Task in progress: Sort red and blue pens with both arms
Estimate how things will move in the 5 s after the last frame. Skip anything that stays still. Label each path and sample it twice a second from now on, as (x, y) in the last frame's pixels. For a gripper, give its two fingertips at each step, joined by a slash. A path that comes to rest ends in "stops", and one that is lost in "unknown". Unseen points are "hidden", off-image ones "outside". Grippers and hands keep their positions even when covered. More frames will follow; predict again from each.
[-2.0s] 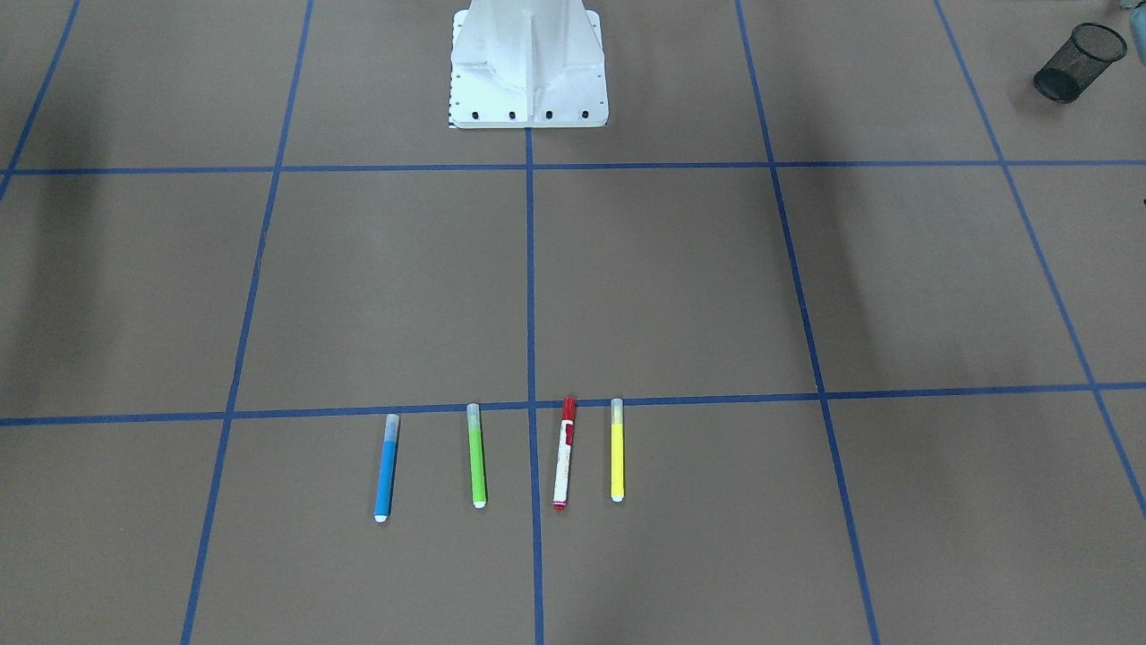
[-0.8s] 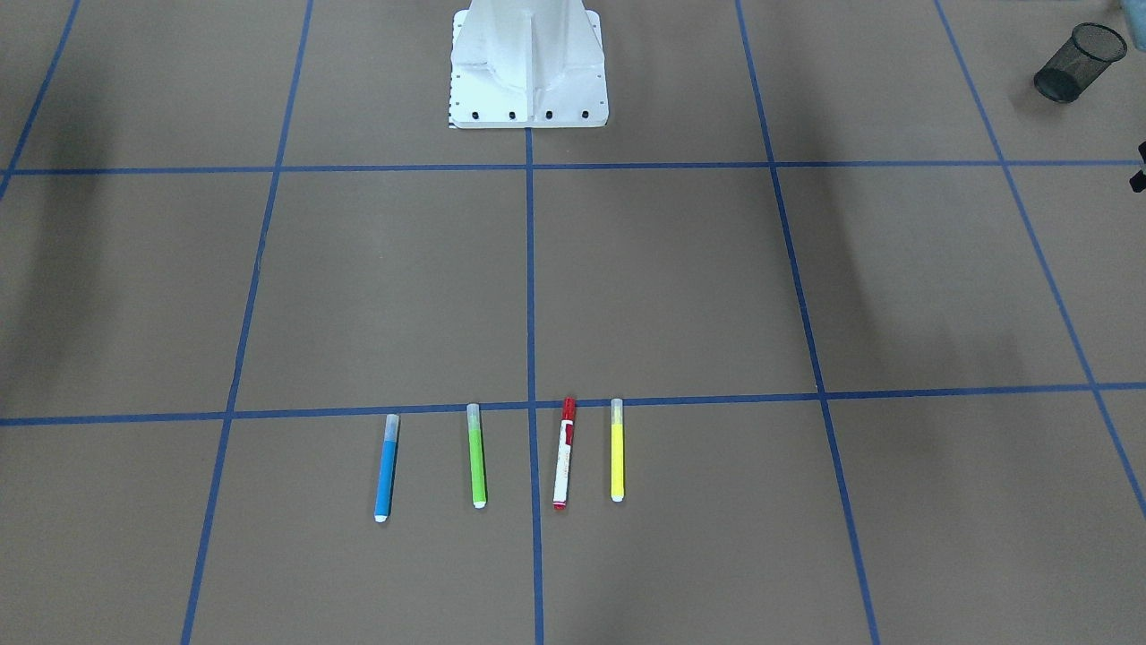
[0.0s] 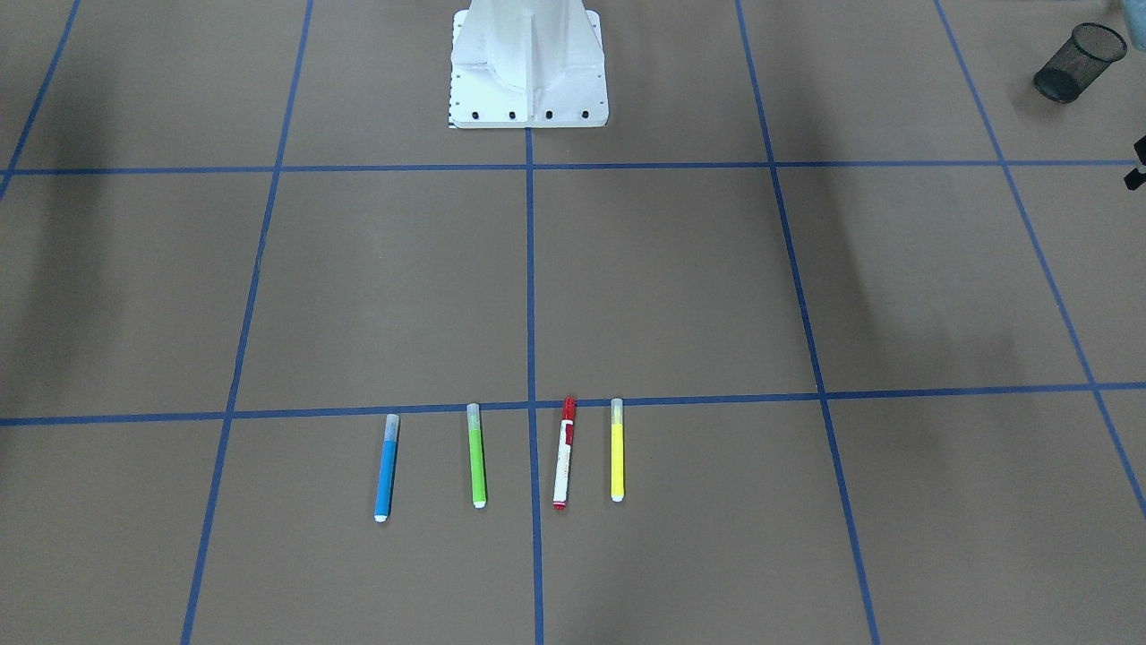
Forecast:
robot's left gripper: outside/(1127, 191) outside/(1107, 206) (1063, 258)/(999, 240) (892, 294)/(828, 274) (742, 332)/(675, 313) (614, 423)/(550, 404) (580, 466)/(525, 452) (583, 476)/(533, 464) (578, 482)/(529, 472) (572, 487)/(532, 479) (570, 488)/(544, 483)

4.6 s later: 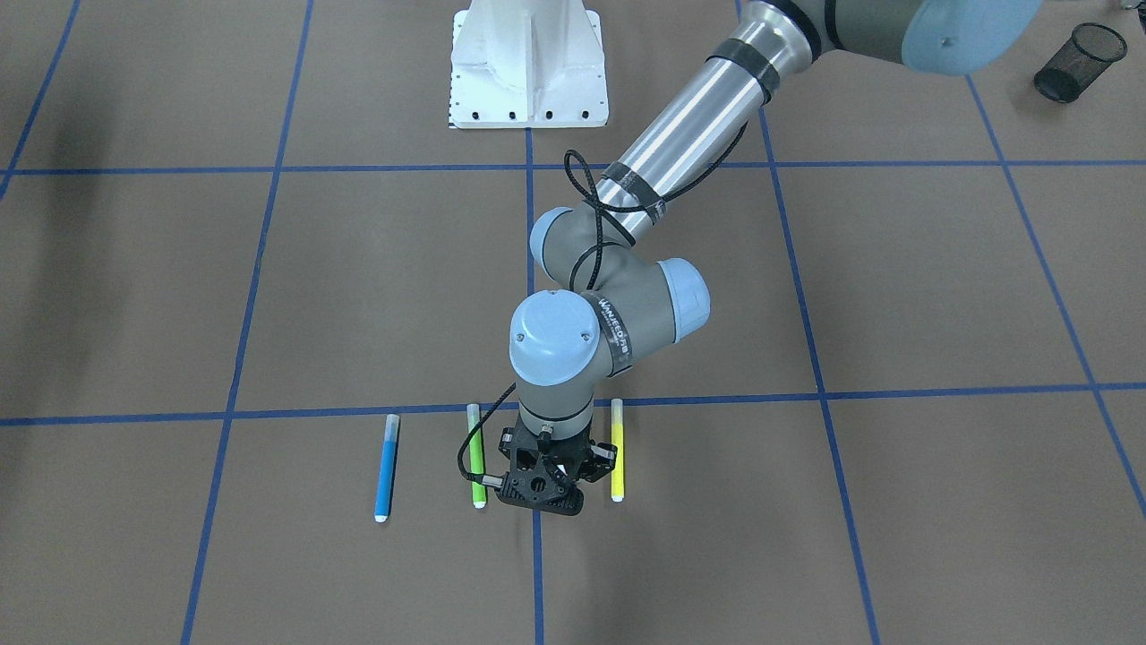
robot's left gripper: (568, 487)/(539, 481) (570, 488)/(544, 483) (564, 488)/(553, 486) (544, 491)/(531, 489) (640, 462)/(627, 461) (868, 411)/(856, 411) (1064, 353)/(1052, 354) outside outside outside outside
robot's right gripper: outside outside outside outside outside (27, 264)/outside (40, 279)/outside (47, 285)/outside stops

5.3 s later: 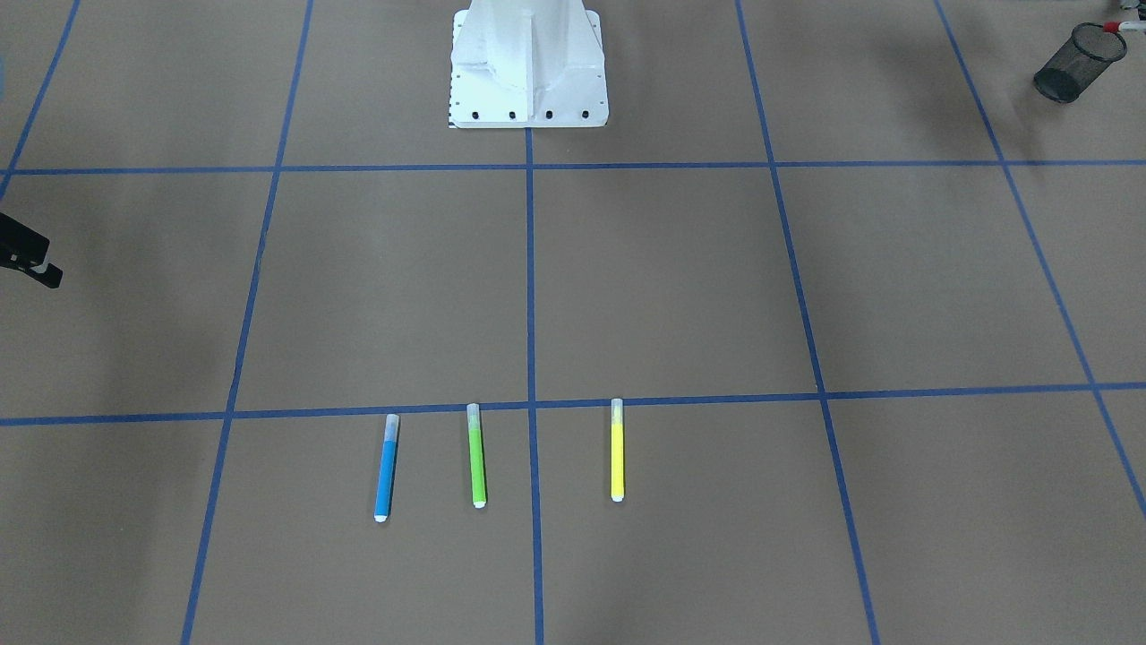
red and white marker pen: (1142, 25) (1140, 26) (1137, 28) (1135, 29) (1133, 30) (1130, 31) (1115, 43) (1100, 54) (1091, 61) stops
robot's left gripper: outside outside outside outside/(1143, 44) outside/(1141, 45) outside/(1140, 45) outside/(1143, 47) outside/(1134, 47) outside/(1133, 53) outside outside
robot's right gripper: (51, 287)/outside (53, 287)/outside (55, 287)/outside (59, 288)/outside (63, 288)/outside (64, 288)/outside (64, 289)/outside (68, 289)/outside (71, 289)/outside (72, 289)/outside (111, 300)/(35, 309)

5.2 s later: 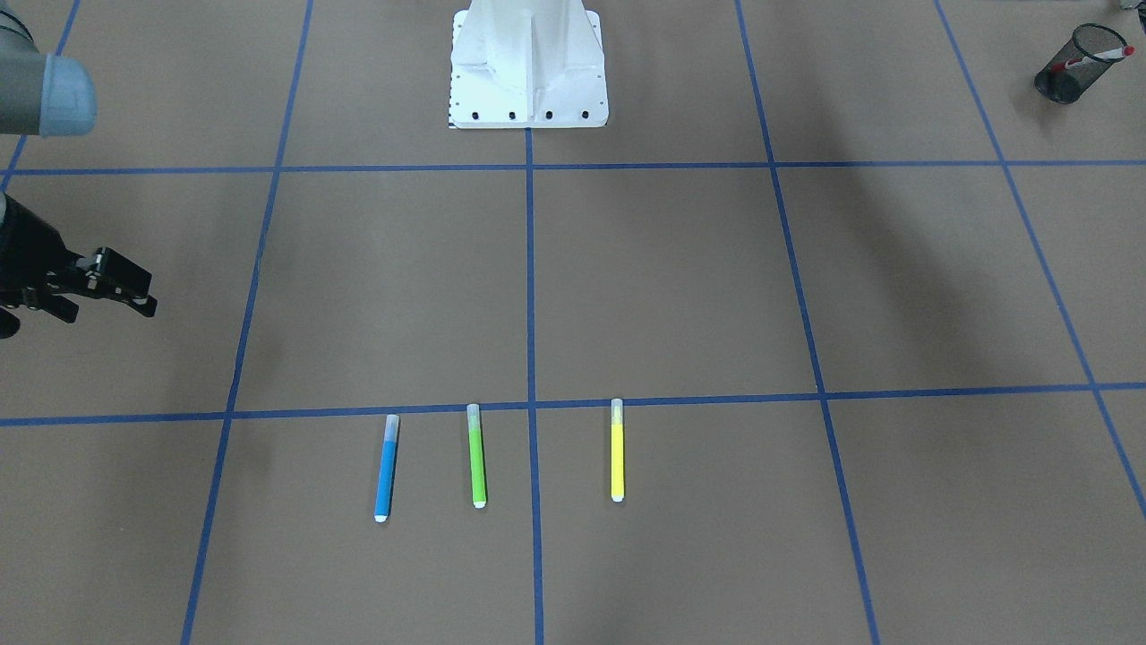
blue marker pen: (387, 468) (387, 468) (387, 468) (387, 468) (387, 468) (387, 468) (387, 468) (386, 468) (368, 470) (333, 471) hidden
robot's left gripper: outside outside outside/(1114, 294) outside/(1114, 289) outside/(1113, 289) outside/(1115, 289) outside/(1115, 287) stops
robot's right gripper: (152, 317)/(76, 324) (262, 392)/(187, 395) (347, 476)/(273, 478) (393, 493)/(325, 495) (396, 486)/(344, 487) (403, 490)/(357, 491) (401, 488)/(365, 489) (393, 487)/(380, 487) (390, 494)/(377, 494) (292, 488)/(278, 487) (92, 428)/(77, 427)

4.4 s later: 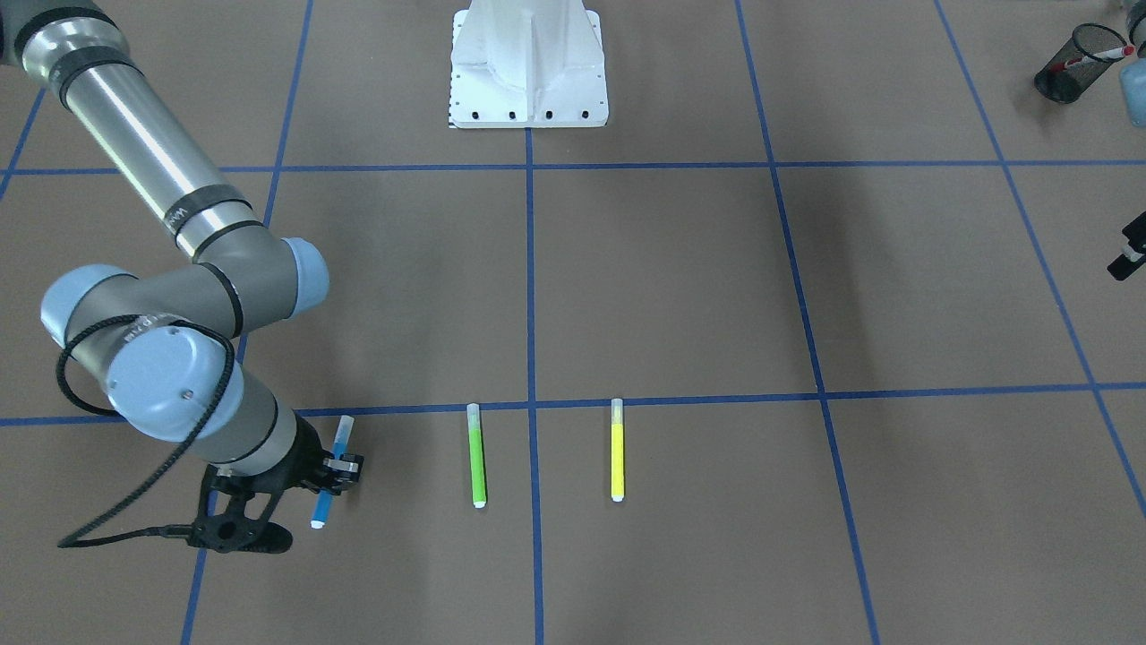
robot's left gripper: outside/(1114, 280) outside/(1113, 279) outside/(1113, 278) outside/(1112, 279) outside/(1110, 278) outside/(1110, 276) outside/(1105, 260) outside/(1105, 256) outside/(1105, 254) outside/(1104, 245) outside/(1102, 234)
robot's right gripper: (336, 493)/(322, 492) (150, 451)/(136, 450) outside outside outside outside outside outside outside outside outside

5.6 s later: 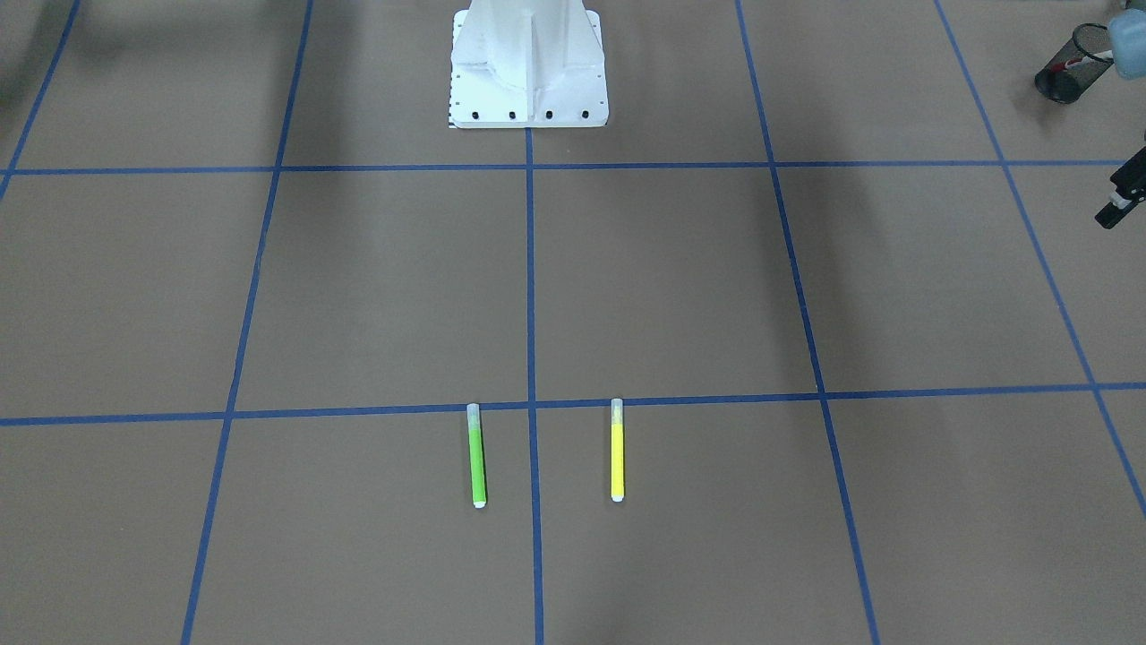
robot's left gripper: outside/(1100, 229) outside/(1100, 224) outside/(1099, 218) outside/(1098, 215) outside/(1099, 213) outside/(1098, 210) outside/(1097, 207) outside/(1097, 206) outside/(1096, 209) outside/(1094, 217) outside/(1120, 261)

